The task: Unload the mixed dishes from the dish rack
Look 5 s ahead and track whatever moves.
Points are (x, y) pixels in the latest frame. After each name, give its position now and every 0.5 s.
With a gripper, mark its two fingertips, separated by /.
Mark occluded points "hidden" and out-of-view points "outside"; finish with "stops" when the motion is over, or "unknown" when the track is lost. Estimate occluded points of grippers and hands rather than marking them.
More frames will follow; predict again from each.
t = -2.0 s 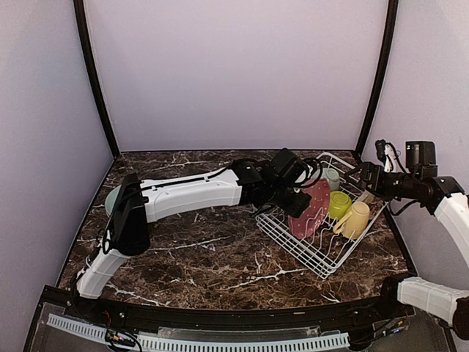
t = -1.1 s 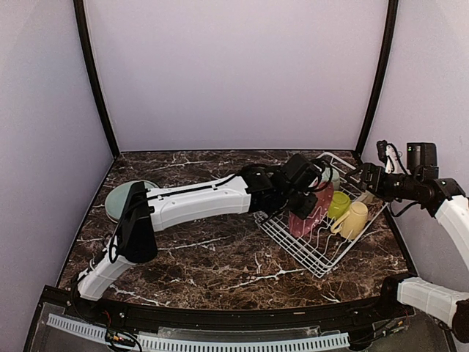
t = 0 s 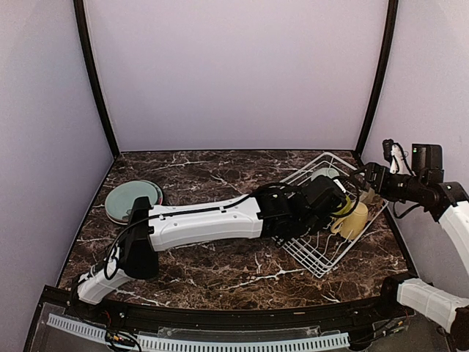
pink polka-dot plate: hidden hidden (320, 199) (284, 184) (181, 163) (120, 186) (124, 195) (128, 196) (128, 198) stops
robot's left gripper: (314, 201)/(319, 207) (315, 199)/(320, 206) (315, 185)/(321, 192) (275, 168)/(282, 171) (161, 159)/(165, 155) (103, 194)/(104, 188) (109, 203)/(109, 198) (114, 204)/(115, 199) (112, 207)/(116, 193) (102, 212)/(113, 189) (91, 194)/(109, 173)
robot's right gripper: (351, 175)/(370, 184) (359, 170)/(379, 180) (360, 169)/(379, 180) (360, 169)/(379, 180) (358, 170)/(377, 181) (357, 169)/(376, 181) (357, 169)/(376, 181) stops

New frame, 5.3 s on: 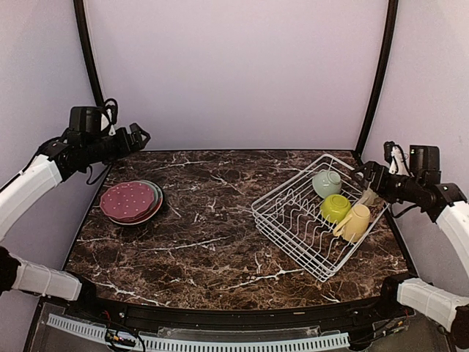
cream patterned mug: (371, 199) (371, 199) (371, 199) (371, 197) (372, 196) (373, 194) (374, 185) (351, 168) (318, 151) (283, 146) (248, 156)
robot's left gripper: (126, 149)/(149, 137) (181, 139)/(205, 141) (178, 139)/(200, 146) (182, 142)/(202, 149) (183, 145)/(204, 154) (185, 147)/(205, 156) (186, 149)/(206, 158) (186, 150)/(207, 159) (190, 154)/(209, 161) (191, 151)/(206, 149) (209, 167)/(212, 152)
robot's right gripper: (351, 174)/(370, 185) (350, 184)/(374, 196) (366, 184)/(393, 193) (363, 182)/(389, 190) (366, 184)/(387, 192) (367, 182)/(387, 190) (372, 165)/(393, 172) (364, 147)/(384, 158) (331, 124)/(343, 140) (282, 121)/(291, 139) (248, 138)/(255, 154)

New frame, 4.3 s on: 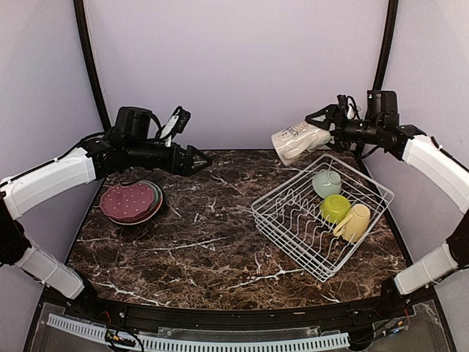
cream patterned mug: (300, 142) (264, 152) (233, 161) (225, 164) (222, 166) (210, 168) (191, 182) (181, 195) (181, 198) (183, 198) (185, 195)
robot's left gripper: (192, 157)/(211, 162) (200, 156)/(207, 146) (213, 167)/(212, 152) (214, 163)/(213, 157) (213, 162)/(212, 160) (204, 164)/(204, 163) (188, 169)/(190, 170) (187, 193)/(189, 194) (186, 195)/(188, 197) (184, 189)/(190, 193) (182, 182)/(193, 188)
robot's right gripper: (306, 119)/(316, 137) (256, 135)/(264, 151) (238, 144)/(245, 159) (231, 145)/(236, 159) (234, 150)/(239, 165) (266, 137)/(274, 154) (276, 140)/(296, 151) (289, 147)/(315, 154) (296, 152)/(323, 158) (297, 151)/(324, 156) (302, 159)/(330, 162)

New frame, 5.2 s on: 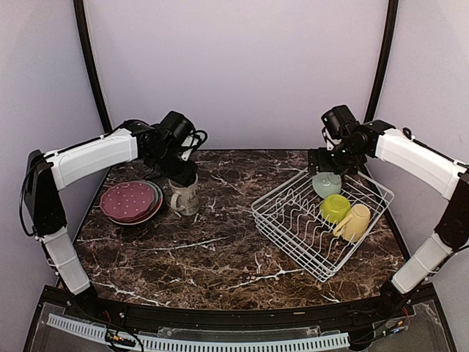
yellow mug: (353, 223) (353, 223) (353, 223) (353, 223) (353, 223) (353, 224) (354, 221) (357, 209) (329, 185) (302, 161) (264, 152)
robot's left gripper: (181, 175)/(194, 181) (176, 156)/(193, 162) (179, 153)/(196, 159) (178, 153)/(197, 160) (176, 152)/(200, 161) (175, 153)/(201, 162) (175, 153)/(201, 162) (175, 153)/(201, 162) (176, 153)/(202, 163) (191, 157)/(209, 161) (216, 158)/(215, 150)
robot's right gripper: (310, 169)/(339, 170) (350, 193)/(380, 199) (352, 197)/(377, 216) (350, 204)/(371, 223) (349, 209)/(367, 228) (350, 213)/(365, 230) (351, 212)/(365, 229) (357, 198)/(373, 215) (354, 169)/(373, 185) (317, 142)/(326, 154) (264, 144)/(270, 152)

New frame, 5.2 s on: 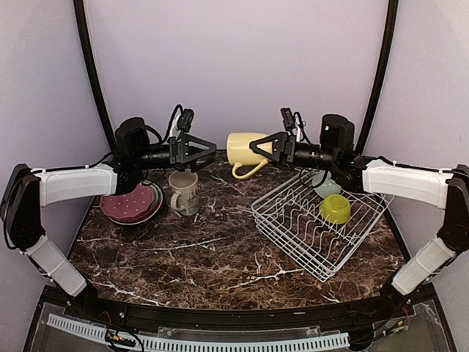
yellow mug: (249, 152) (229, 156) (227, 156) (227, 164) (219, 170) (178, 204) (152, 222) (159, 218) (162, 220) (166, 220) (167, 218)
robot's left gripper: (218, 157)/(215, 149) (221, 158)/(217, 150) (219, 154)/(218, 153) (220, 159)/(220, 158) (215, 166)/(215, 165) (183, 198)/(184, 198) (156, 220)/(159, 220) (169, 212)/(171, 212) (170, 218)/(173, 219) (168, 216)/(176, 216) (156, 201)/(175, 202)
robot's right gripper: (251, 146)/(257, 154) (230, 151)/(235, 159) (229, 150)/(232, 159) (241, 152)/(246, 163) (266, 166)/(277, 174) (287, 165)/(310, 167) (298, 166)/(324, 165) (308, 171)/(333, 169) (305, 174)/(331, 172) (304, 175)/(330, 173) (303, 179)/(329, 178)

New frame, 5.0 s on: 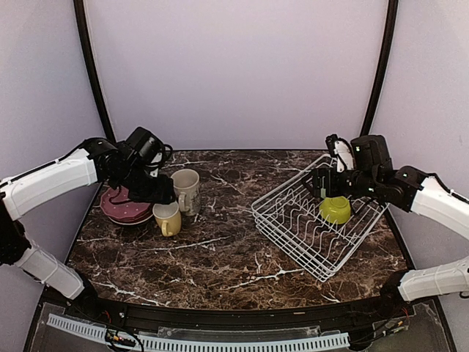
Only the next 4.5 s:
pale mint bowl: (327, 183) (327, 183) hidden (327, 184) (327, 184) (328, 185) (330, 184) (330, 183) (334, 180) (326, 168)
robot's left gripper: (155, 198)/(174, 199) (163, 135)/(185, 136) (171, 135)/(193, 142) (163, 134)/(186, 141) (161, 132)/(185, 140) (161, 132)/(185, 139) (161, 133)/(185, 139) (162, 133)/(185, 139) (165, 136)/(188, 141) (178, 144)/(199, 149)
robot's right gripper: (303, 180)/(329, 178) (310, 191)/(338, 190) (315, 188)/(343, 180) (310, 186)/(334, 174) (312, 187)/(334, 174) (315, 187)/(335, 175) (317, 184)/(334, 174) (315, 180)/(334, 171) (321, 169)/(341, 171) (331, 158)/(338, 172)

